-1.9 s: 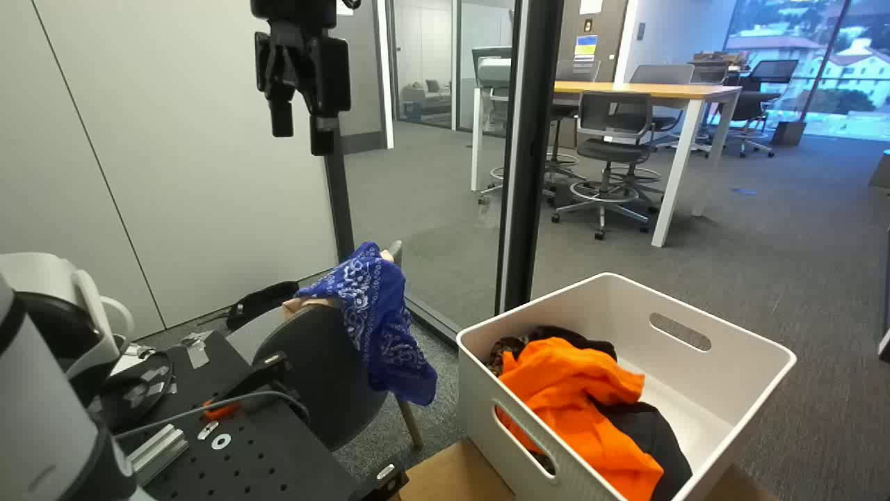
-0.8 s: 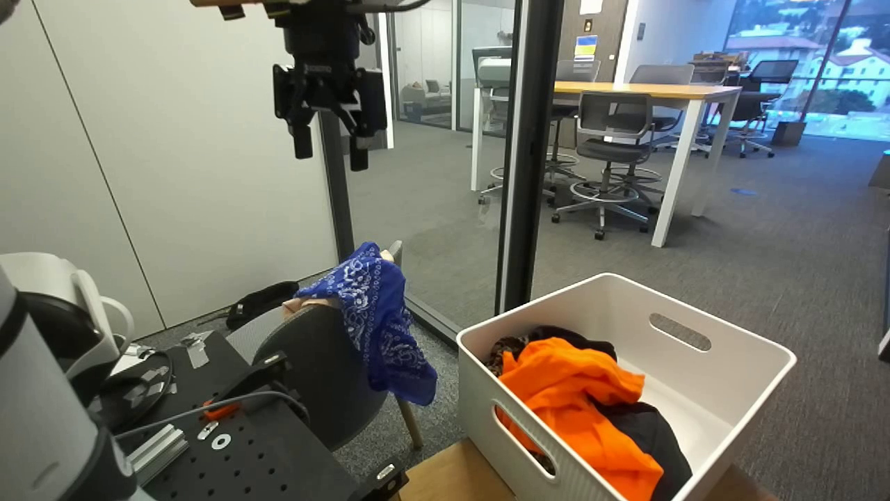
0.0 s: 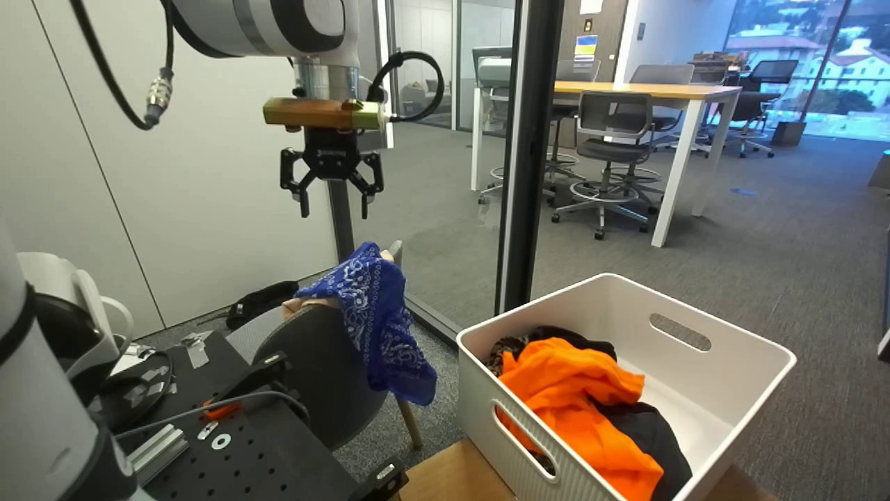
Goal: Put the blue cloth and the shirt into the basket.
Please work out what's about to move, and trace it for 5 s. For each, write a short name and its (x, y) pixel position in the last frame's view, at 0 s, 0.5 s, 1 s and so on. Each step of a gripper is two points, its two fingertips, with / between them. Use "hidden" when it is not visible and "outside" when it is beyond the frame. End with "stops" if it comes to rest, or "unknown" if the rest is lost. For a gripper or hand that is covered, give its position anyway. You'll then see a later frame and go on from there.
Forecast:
gripper: (363, 217)/(309, 217) (358, 238)/(308, 245) (357, 248)/(319, 263) (359, 252)/(327, 269) (360, 253)/(330, 271) (360, 261)/(330, 278) (360, 267)/(329, 283) (359, 268)/(327, 283) (358, 269)/(327, 283) (353, 273)/(341, 279) (349, 276)/(346, 277)

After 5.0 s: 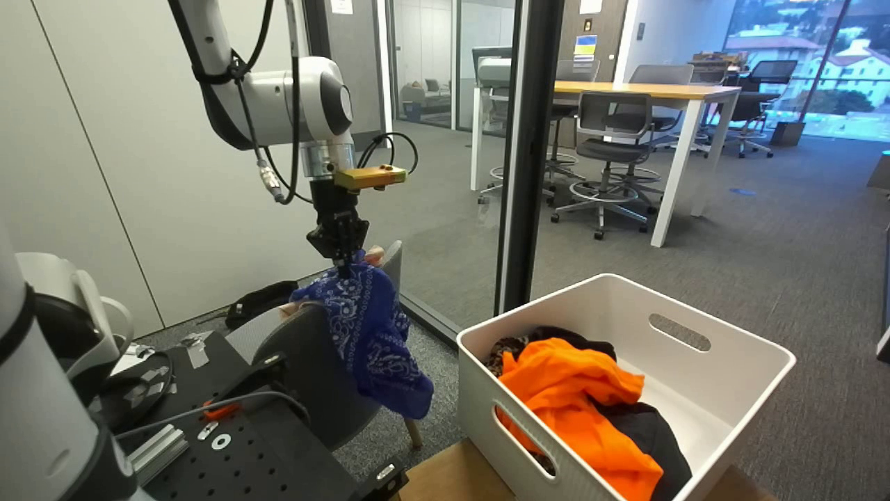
blue patterned bandana: (371, 333) (380, 322) (415, 291) (445, 265) (485, 248) (571, 231) (649, 264) (680, 241) (711, 218) (728, 217) (689, 270)
peach printed shirt: (338, 296) (346, 295) (364, 298) (380, 291) (403, 284) (457, 299) (538, 292) (540, 275) (542, 257) (544, 262) (527, 307)
gripper: (349, 276)/(346, 277) (363, 274)/(360, 275) (403, 248)/(400, 249) (442, 221)/(439, 222) (494, 204)/(490, 206) (584, 166)/(580, 168) (633, 115)/(627, 118) (676, 13)/(669, 21) outside outside (709, 24)/(701, 32)

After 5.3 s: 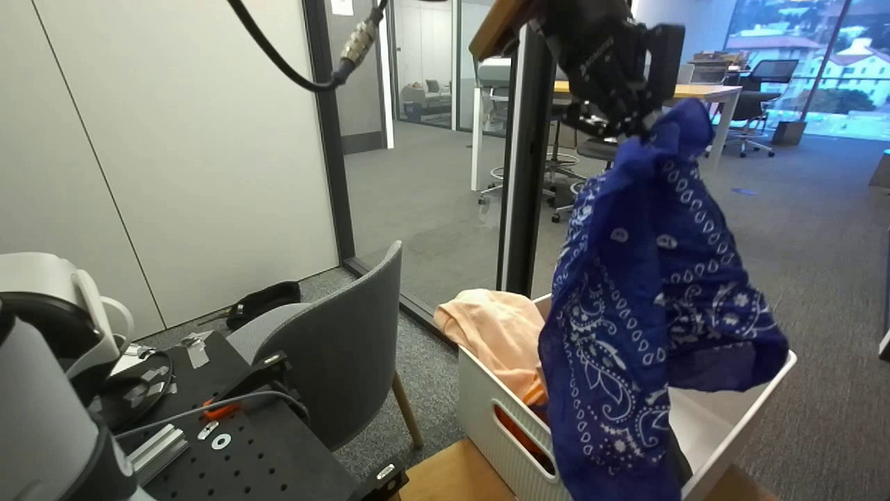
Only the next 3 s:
blue patterned bandana: (647, 317) (622, 353) (597, 388) (587, 389) (569, 383) stops
peach printed shirt: (509, 342) (506, 344) (503, 345) (500, 345) (485, 341) stops
white plastic basket: (617, 404) (617, 404) (617, 404) (616, 403) (599, 395) stops
gripper: (665, 151)/(659, 154) (592, 280)/(588, 280) (562, 320)/(559, 319) (544, 329)/(530, 324) (529, 320)/(488, 303) (491, 277)/(442, 260) (419, 219)/(378, 203)

